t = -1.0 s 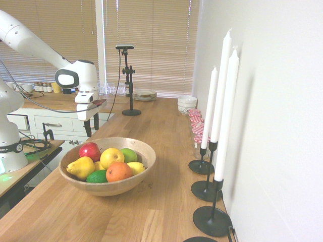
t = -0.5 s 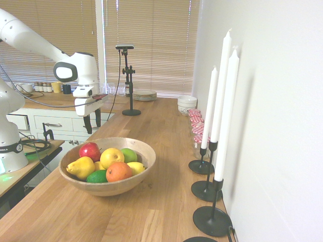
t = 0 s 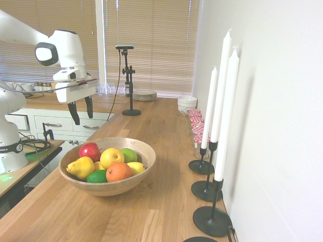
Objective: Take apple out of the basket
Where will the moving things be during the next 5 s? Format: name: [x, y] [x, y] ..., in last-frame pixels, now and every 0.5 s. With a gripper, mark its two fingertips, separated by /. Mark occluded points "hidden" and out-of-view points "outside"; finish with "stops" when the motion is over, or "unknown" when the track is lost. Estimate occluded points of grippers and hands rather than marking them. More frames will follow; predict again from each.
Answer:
red apple: [90, 153] [90, 153] [90, 153] [90, 153] [88, 154] [88, 154] [88, 153] [98, 122] [121, 103] [137, 108] [143, 126]
robot gripper: [78, 125]/[91, 118] [52, 136]/[72, 127] [55, 146]/[76, 136] [70, 151]/[87, 141] [78, 161]/[92, 149] [79, 163]/[93, 151] [79, 161]/[93, 150] [91, 127]/[102, 116] [116, 107]/[123, 98] [134, 112]/[137, 104] [141, 130]/[143, 122]

